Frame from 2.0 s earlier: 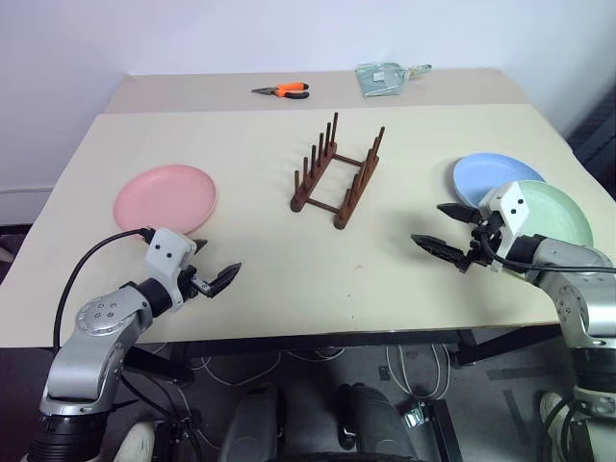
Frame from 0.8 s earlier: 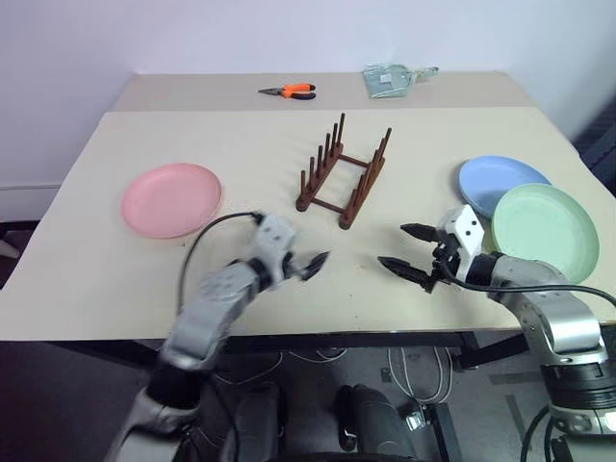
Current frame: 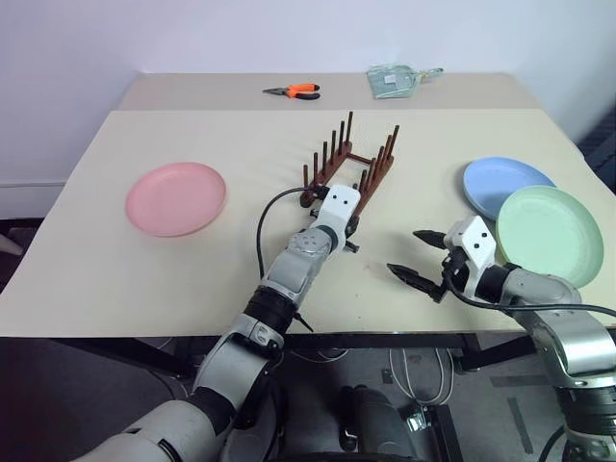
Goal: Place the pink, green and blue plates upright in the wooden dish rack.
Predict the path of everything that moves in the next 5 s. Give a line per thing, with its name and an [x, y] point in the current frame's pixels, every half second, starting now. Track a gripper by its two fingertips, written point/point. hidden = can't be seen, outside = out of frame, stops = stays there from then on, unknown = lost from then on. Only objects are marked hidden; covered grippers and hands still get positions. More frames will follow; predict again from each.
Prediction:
wooden dish rack: [348, 174] [392, 215] [378, 217] [389, 210] [388, 193] [386, 192] [383, 189] [393, 190] stops
pink plate: [175, 199] [175, 199] [165, 202] [172, 200] [172, 200] [169, 202] [163, 204] [172, 200] [168, 201] [239, 125] [317, 113]
green plate: [550, 238] [550, 237] [539, 232] [546, 235] [545, 235] [542, 232] [536, 230] [545, 235] [542, 233] stops
blue plate: [511, 192] [510, 191] [500, 187] [506, 190] [505, 190] [502, 188] [497, 185] [505, 190] [503, 189] stops
left gripper: [356, 218]/[342, 210] [354, 256]/[346, 241] [320, 273]/[311, 244] [346, 255]/[324, 236] [337, 230]/[313, 216] [350, 239]/[325, 223] [329, 228]/[304, 214] [137, 189]/[80, 204] [162, 227]/[151, 219] [191, 141]/[186, 135] [261, 113]/[258, 107]
right gripper: [387, 264]/[412, 232] [408, 296]/[427, 260] [424, 285]/[435, 268] [415, 250]/[423, 244] [421, 227]/[430, 221] [421, 229]/[430, 223] [412, 235]/[419, 229] [365, 263]/[381, 227] [359, 267]/[375, 229] [357, 225]/[383, 180] [338, 178]/[346, 143]

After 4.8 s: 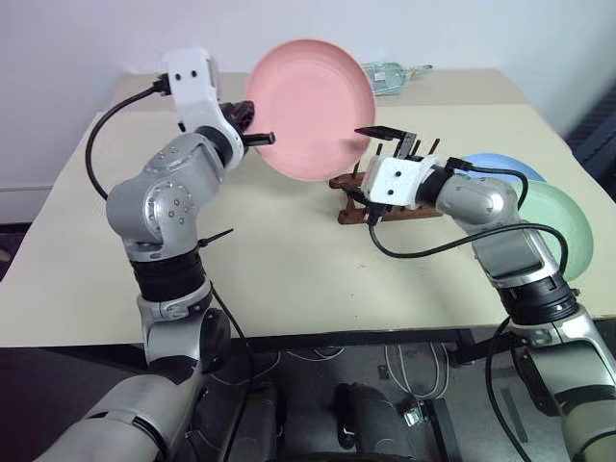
pink plate: [310, 110] [328, 118] [401, 105] [462, 98] [453, 141] [452, 146] [451, 151] stops
green plate: [540, 231] [539, 231] [539, 230] [539, 230] [541, 232] [540, 231] [539, 229] [548, 220] [490, 158] [415, 84] [414, 124]
left gripper: [253, 110]/[250, 104] [272, 118]/[269, 113] [292, 181]/[281, 169] [314, 238]/[297, 218] [324, 255]/[310, 233] [330, 258]/[316, 235] [335, 261]/[321, 238] [333, 265]/[319, 242] [324, 260]/[310, 238] [314, 252]/[300, 232] [315, 257]/[300, 236]
right gripper: [338, 184]/[354, 130] [338, 169]/[335, 162] [403, 133]/[404, 128] [457, 106]/[462, 103] [452, 127]/[457, 124] [469, 187]/[486, 179] [486, 247]/[515, 234] [507, 234]/[516, 225] [467, 161]/[473, 156] [413, 74]/[419, 71] [410, 98]/[415, 95]

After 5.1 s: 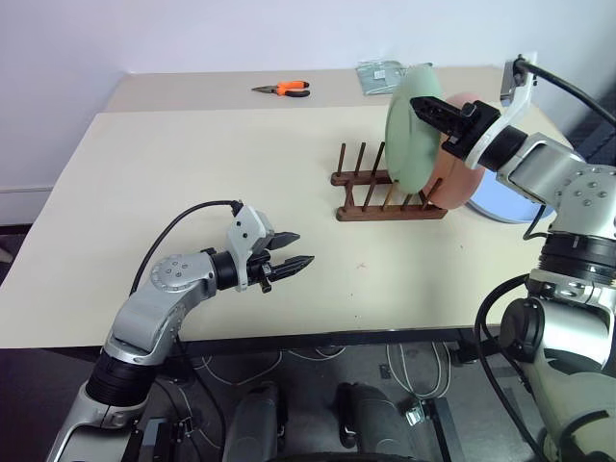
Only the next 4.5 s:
pink plate: [453, 151] [458, 151] [451, 150] [444, 149] [441, 148] [446, 149] [447, 149] [448, 149] [454, 149] [448, 149]
green plate: [414, 129] [414, 152] [408, 151] [401, 150] [398, 148] [403, 149] [404, 149] [405, 149] [413, 150] [406, 150]
blue plate: [509, 188] [514, 189] [508, 185] [502, 182] [606, 43] [389, 67] [352, 104] [359, 140] [367, 150] [361, 151]
left gripper: [315, 257]/[300, 236] [317, 257]/[302, 236] [322, 259]/[308, 237] [326, 261]/[313, 239] [321, 266]/[308, 244] [301, 252]/[287, 231] [292, 249]/[278, 230] [292, 251]/[278, 232] [294, 254]/[279, 234] [270, 257]/[255, 240]
right gripper: [410, 100]/[415, 97] [475, 73]/[512, 49] [480, 142]/[504, 127] [488, 197]/[496, 191] [581, 66]/[587, 59] [382, 75]/[387, 71] [349, 100]/[353, 97] [352, 116]/[358, 112] [404, 133]/[423, 108] [450, 241]/[467, 222]

